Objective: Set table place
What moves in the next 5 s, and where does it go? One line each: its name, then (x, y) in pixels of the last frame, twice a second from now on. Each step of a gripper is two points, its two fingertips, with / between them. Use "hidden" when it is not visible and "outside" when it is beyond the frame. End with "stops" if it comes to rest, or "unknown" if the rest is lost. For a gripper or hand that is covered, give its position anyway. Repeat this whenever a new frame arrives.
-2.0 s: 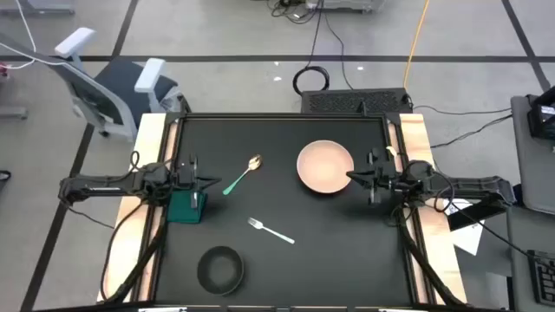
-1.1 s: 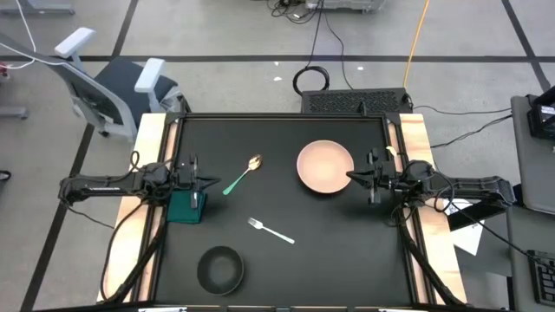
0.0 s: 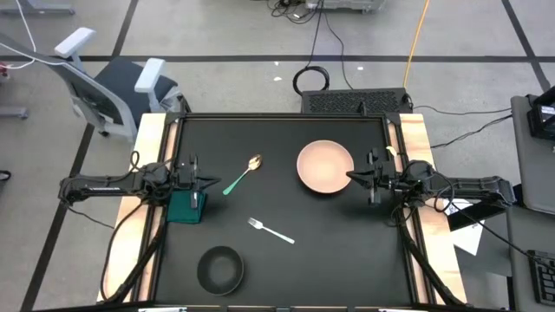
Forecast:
right gripper: (346, 172)/(346, 174) (346, 172)/(346, 174) (346, 172)/(346, 174) (346, 172)/(346, 174) (346, 172)/(346, 174) (346, 172)/(346, 174) (346, 172)/(346, 174) (340, 169)/(339, 174) (332, 165)/(331, 173) (331, 167)/(331, 179) (331, 170)/(332, 187)

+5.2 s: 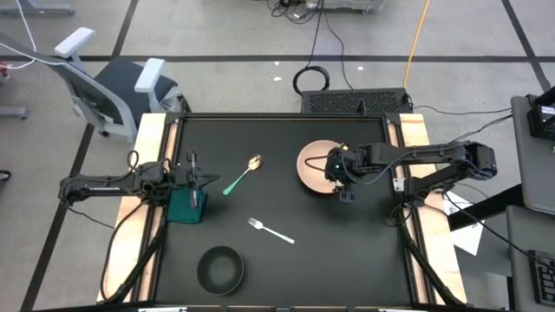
pink plate: (325, 166) (325, 166) (325, 166) (325, 166) (324, 168) (316, 178) (309, 188) (306, 196) (303, 202) (303, 205) (304, 208)
right gripper: (331, 172)/(333, 191) (330, 177)/(332, 194) (327, 182)/(331, 197) (326, 184)/(328, 195) (326, 189)/(327, 193) (323, 199)/(324, 202) (319, 209)/(320, 212) (318, 216)/(319, 220) (316, 223)/(317, 226) (316, 226)/(317, 230) (317, 227)/(318, 233)

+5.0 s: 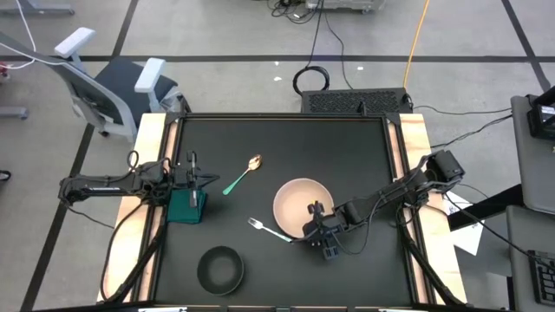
left gripper: (219, 175)/(219, 177) (219, 175)/(219, 177) (219, 175)/(219, 177) (219, 175)/(219, 177) (219, 175)/(219, 177) (219, 175)/(219, 177) (219, 175)/(219, 177) (219, 175)/(219, 177) (219, 179)/(219, 180) (220, 193)/(220, 195) (218, 211)/(217, 213)
right gripper: (317, 227)/(318, 233) (310, 225)/(312, 232) (304, 222)/(307, 230) (304, 218)/(307, 224) (310, 213)/(310, 215) (327, 206)/(328, 207) (342, 204)/(343, 206) (353, 205)/(353, 207) stops

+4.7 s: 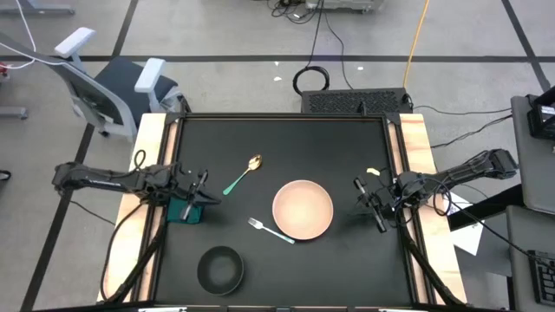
left gripper: (221, 201)/(220, 203) (217, 217)/(216, 219) (219, 227)/(218, 229) (224, 240)/(223, 242) (218, 246)/(216, 247) (214, 248)/(212, 249) (213, 246)/(210, 251) (213, 241)/(209, 253) (213, 241)/(208, 254) (215, 244)/(211, 257) (216, 247)/(212, 259)

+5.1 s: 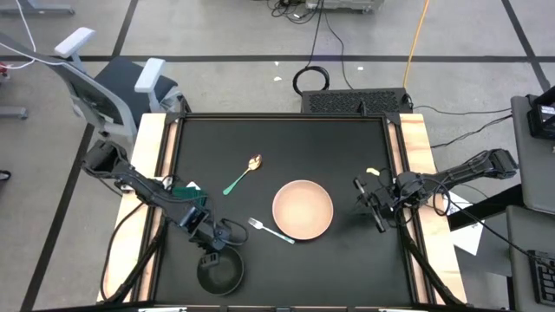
black bowl: (220, 270) (219, 269) (218, 269) (222, 264) (243, 243) (263, 223) (280, 206) (292, 207) (299, 207) (301, 205) (304, 201)
left gripper: (216, 248)/(212, 259) (215, 248)/(212, 256) (214, 249)/(212, 253) (217, 243)/(216, 246) (234, 220)/(233, 223) (252, 200)/(251, 203) (270, 185)/(269, 188) (285, 187)/(284, 190) (292, 188)/(292, 191) (294, 187)/(294, 189) (297, 183)/(297, 185)

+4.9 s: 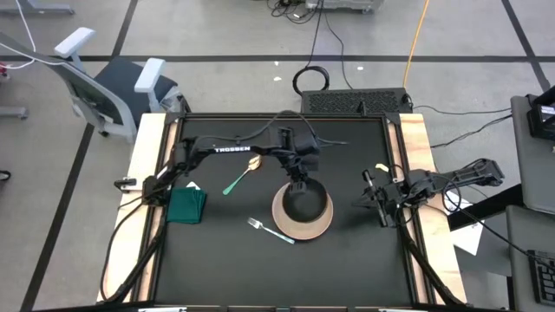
left gripper: (297, 182)/(297, 185) (296, 186)/(296, 189) (294, 190)/(294, 193) (294, 191)/(294, 194) (294, 189)/(294, 194) (296, 190)/(297, 196) (299, 190)/(300, 197) stops

